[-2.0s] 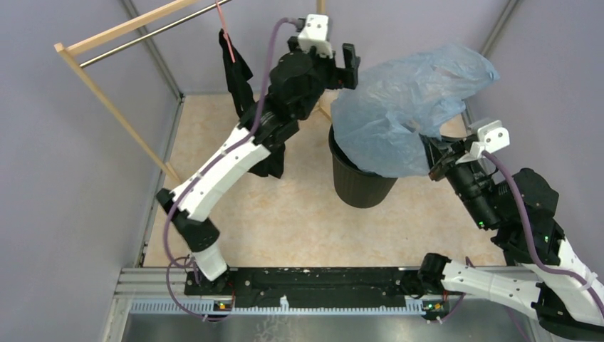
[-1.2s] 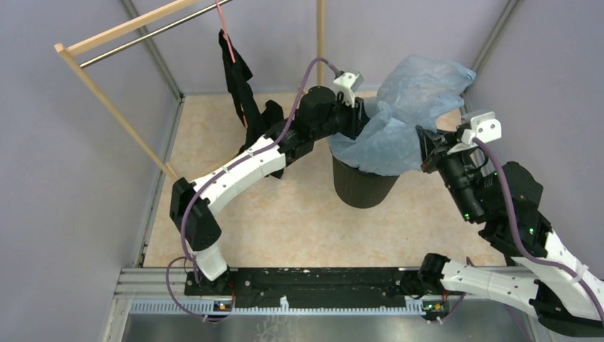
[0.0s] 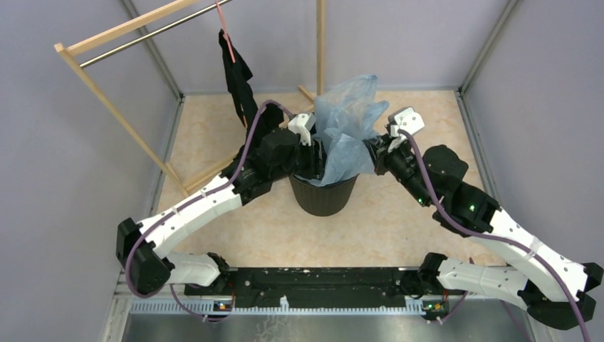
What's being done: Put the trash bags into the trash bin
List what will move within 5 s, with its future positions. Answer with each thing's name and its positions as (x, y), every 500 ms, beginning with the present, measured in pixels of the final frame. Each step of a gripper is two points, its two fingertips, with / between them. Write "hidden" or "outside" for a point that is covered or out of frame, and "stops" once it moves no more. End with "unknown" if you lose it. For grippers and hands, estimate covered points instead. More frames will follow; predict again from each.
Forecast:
blue plastic trash bag: (345, 132) (342, 130) (330, 144) (331, 147) (327, 147) (320, 146) (323, 152) (327, 150) (342, 149) (335, 149) (329, 151)
robot's left gripper: (324, 163)/(337, 165) (298, 124)/(324, 137) (321, 62)/(354, 77) (326, 62)/(350, 70) (312, 84)/(312, 84) (277, 109)/(277, 109) (293, 144)/(293, 144) (306, 157)/(306, 157) (329, 162)/(329, 162) (330, 161)/(330, 161) (286, 144)/(286, 144)
robot's right gripper: (364, 137)/(364, 137) (363, 141)/(363, 141) (354, 141)/(354, 141) (354, 142)/(354, 142) (360, 142)/(360, 142) (350, 124)/(350, 124) (348, 143)/(365, 136) (349, 152)/(377, 147) (377, 150)/(377, 150) (379, 151)/(398, 147) (342, 123)/(370, 107)

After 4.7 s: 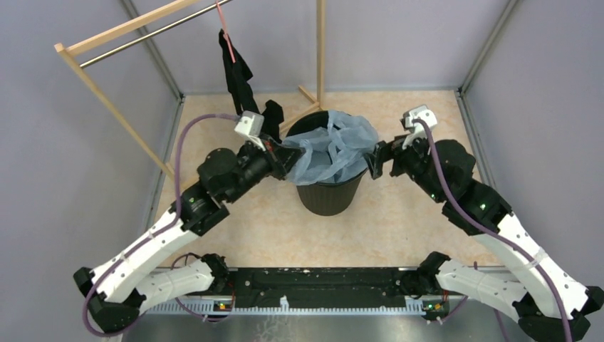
blue plastic trash bag: (331, 149) (326, 152) (321, 155) (322, 158) (322, 161) stops
robot's left gripper: (305, 148)/(305, 148) (280, 149)/(280, 149) (277, 157)/(277, 157) (269, 174)/(269, 174) (254, 182)/(254, 182) (254, 187)/(254, 187) (266, 185)/(266, 185) (286, 190)/(286, 190) (282, 187)/(282, 187) stops
robot's right gripper: (363, 150)/(393, 137) (327, 116)/(355, 108) (326, 126)/(345, 120) (381, 129)/(381, 129) (392, 160)/(392, 160) (396, 163)/(396, 163) (384, 139)/(395, 139) (377, 154)/(402, 154) (390, 169)/(417, 158) (375, 161)/(393, 139) (360, 160)/(368, 146)

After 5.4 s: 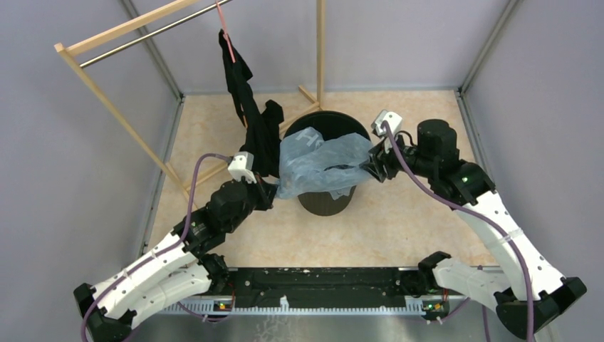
blue plastic trash bag: (324, 164) (329, 162) (330, 158) (332, 156) (344, 154) (352, 153) (353, 154) (355, 155) (351, 153) (347, 150) (345, 148)
black trash bin: (326, 162) (325, 162) (325, 162) (328, 161) (339, 161) (347, 161) stops
robot's left gripper: (277, 186)/(277, 186) (278, 186)/(278, 186) (279, 185)/(279, 185) (290, 184)/(290, 184) (324, 197)/(324, 197) (304, 200)/(314, 201) (299, 158)/(327, 169) (318, 147)/(339, 159) (321, 142)/(325, 144) (302, 132)/(304, 133) (297, 133)/(299, 133)
robot's right gripper: (360, 163)/(368, 153) (365, 125)/(365, 125) (353, 110)/(353, 110) (344, 106)/(344, 105) (350, 104)/(355, 103) (350, 105)/(361, 103) (354, 107)/(370, 104) (383, 109)/(409, 104) (379, 139)/(399, 135) (372, 152)/(391, 147) (380, 157)/(380, 157)

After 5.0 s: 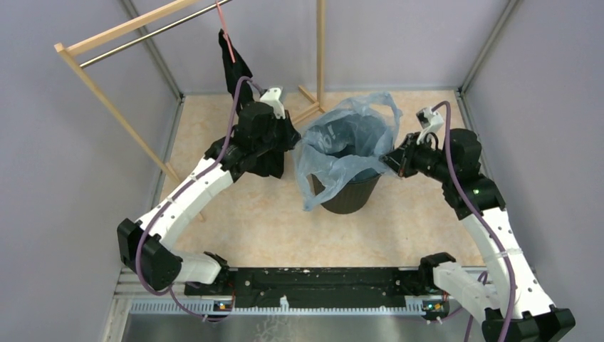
robot's left gripper: (298, 135)/(300, 135) (297, 139)/(300, 139) (295, 141)/(301, 141) (297, 146)/(301, 146) (300, 148)/(301, 148) (299, 147)/(299, 147) (299, 147)/(299, 147) (298, 147)/(298, 147) (300, 149)/(300, 149) (300, 149)/(300, 149) (296, 146)/(296, 146)
robot's right gripper: (381, 157)/(381, 157) (380, 163)/(396, 159) (381, 174)/(388, 173) (375, 177)/(387, 176) (367, 179)/(375, 180) (372, 183)/(373, 183) (376, 185)/(376, 185) (381, 181)/(400, 173) (358, 181)/(374, 165) (371, 171)/(372, 171) (387, 180)/(387, 180)

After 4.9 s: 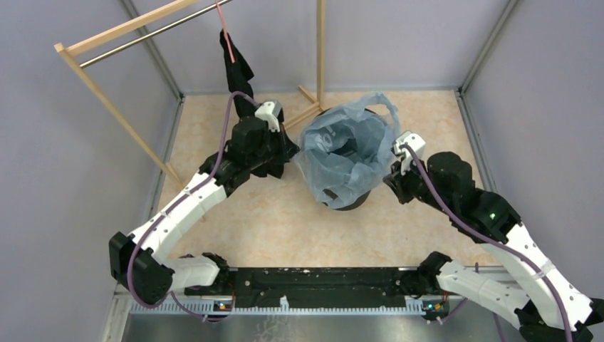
blue plastic trash bag: (346, 152) (345, 161) (348, 159) (350, 159) (352, 157) (358, 150) (355, 152) (353, 155) (350, 160) (347, 164) (346, 166)
black trash bin: (347, 157) (347, 157) (347, 157) (346, 157) (347, 157) (347, 157) (348, 158) (348, 160) (345, 165) (341, 168) (340, 169)
robot's left gripper: (298, 147)/(298, 147) (297, 140)/(297, 140) (293, 138)/(300, 138) (282, 146)/(304, 152) (297, 150)/(315, 151) (305, 147)/(319, 147) (306, 146)/(319, 146) (308, 146)/(320, 146) (299, 143)/(323, 147) (273, 159)/(293, 169) (285, 201)/(300, 197)
robot's right gripper: (383, 178)/(383, 178) (381, 184)/(389, 181) (385, 172)/(412, 160) (378, 154)/(409, 137) (359, 118)/(386, 104) (378, 94)/(383, 93) (377, 111)/(379, 111) (364, 149)/(365, 150) (372, 147)/(379, 149) (377, 155)/(390, 157) (379, 162)/(395, 164)

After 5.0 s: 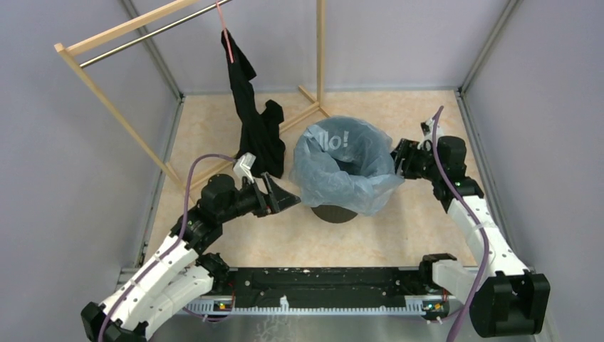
robot's left gripper: (285, 202)/(300, 198) (298, 205)/(309, 195) (304, 209)/(307, 206) (305, 213)/(305, 213) (304, 219)/(304, 219) (300, 221)/(301, 220) (292, 217)/(299, 214) (281, 216)/(296, 211) (281, 208)/(297, 204) stops
robot's right gripper: (379, 162)/(395, 164) (382, 163)/(399, 164) (383, 162)/(395, 162) (382, 168)/(383, 169) (370, 187)/(371, 187) (379, 177)/(393, 182) (393, 128)/(416, 131) (338, 164)/(344, 160) (335, 196)/(337, 194) (340, 212)/(343, 209) (334, 206)/(342, 199)

